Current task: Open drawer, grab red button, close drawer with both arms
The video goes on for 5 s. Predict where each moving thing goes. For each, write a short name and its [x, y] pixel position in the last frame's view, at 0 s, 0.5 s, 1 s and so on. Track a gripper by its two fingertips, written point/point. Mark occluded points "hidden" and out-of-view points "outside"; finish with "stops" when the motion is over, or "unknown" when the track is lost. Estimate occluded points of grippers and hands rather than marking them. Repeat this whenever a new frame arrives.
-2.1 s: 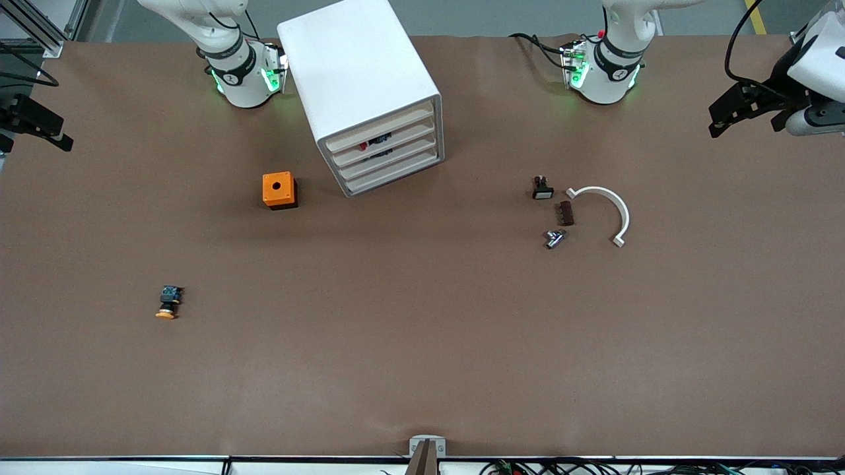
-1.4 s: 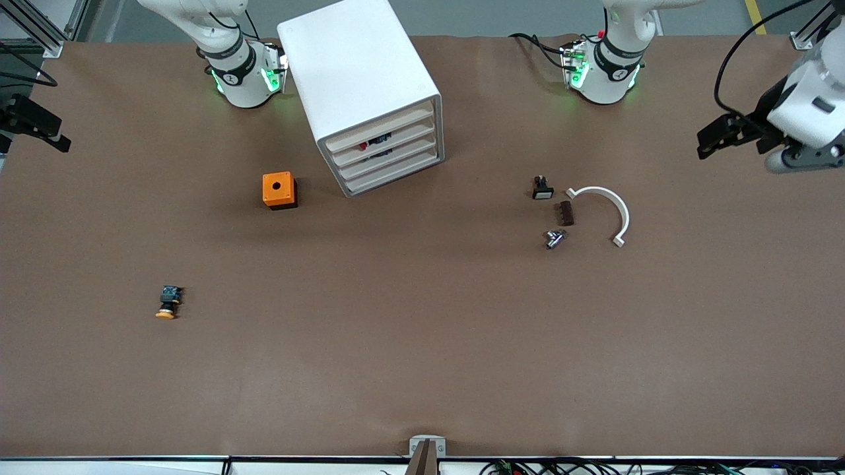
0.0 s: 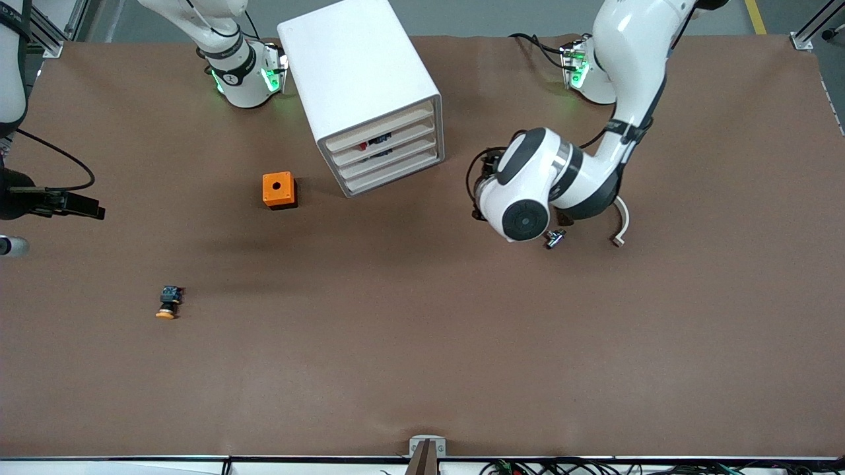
red push button: [375, 141] [375, 141] [375, 141] [376, 142] [378, 146] [393, 177] [399, 190] [399, 190] [399, 190] [399, 190] [350, 214]
white drawer: [366, 107] [366, 107] [366, 107] [367, 109] [369, 114] [385, 148] [392, 161] stops
robot's left gripper: [477, 197]/[486, 160] [433, 175]/[431, 149] [416, 155]/[412, 139] [406, 139]/[403, 126] [409, 143]/[408, 139] [429, 184]/[428, 179] [436, 208]/[430, 187] [466, 247]/[462, 213] [496, 256]/[499, 220] [506, 256]/[519, 218] [491, 257]/[514, 225]
robot's right gripper: [55, 213]/[102, 214] [117, 203]/[157, 222] [153, 195]/[186, 224] [167, 194]/[199, 224] [199, 190]/[232, 219] [277, 188]/[305, 219] [343, 176]/[366, 208] [378, 176]/[397, 207] [390, 173]/[408, 203] [397, 178]/[408, 197] [400, 181]/[408, 193]

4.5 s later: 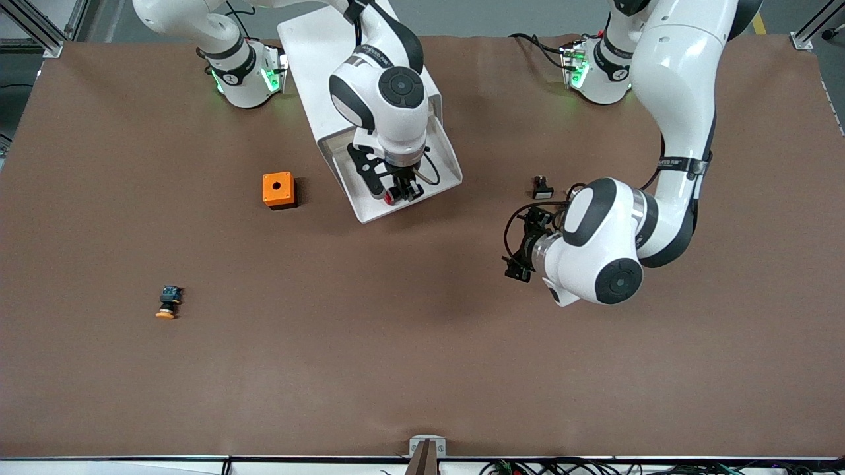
red push button: [399, 190] [345, 217] [291, 243] [232, 278] [215, 285] [215, 290] [217, 295] stops
white drawer: [392, 161] [392, 161] [392, 161] [387, 153] [375, 126] [367, 108] stops
robot's left gripper: [506, 256]/[519, 218] [487, 258]/[511, 226] [448, 242]/[477, 218] [404, 213]/[435, 194] [380, 183]/[409, 164] [372, 168]/[401, 148] [384, 185]/[411, 163] [484, 256]/[509, 224] [596, 260]/[629, 229] [673, 222]/[719, 200] [716, 162]/[772, 151]
robot's right gripper: [398, 179]/[408, 195] [397, 182]/[405, 195] [292, 227]/[306, 238] [225, 269]/[240, 275] [208, 276]/[223, 279] [213, 282]/[227, 284] [210, 289]/[225, 291] [197, 294]/[225, 298] [162, 275]/[199, 281] [89, 215]/[136, 220] [54, 204]/[105, 205]

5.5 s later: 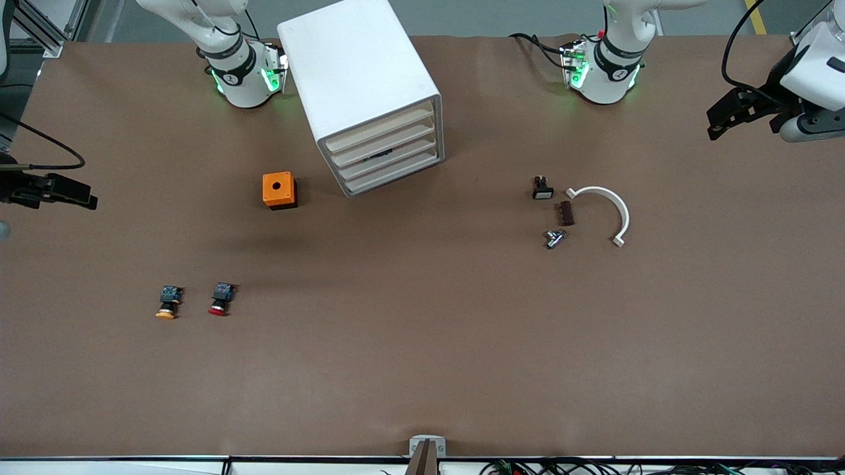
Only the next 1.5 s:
robot's right gripper: [43, 204]/[95, 205] [45, 187]/[98, 192] [45, 165]/[97, 171] [51, 160]/[101, 165]

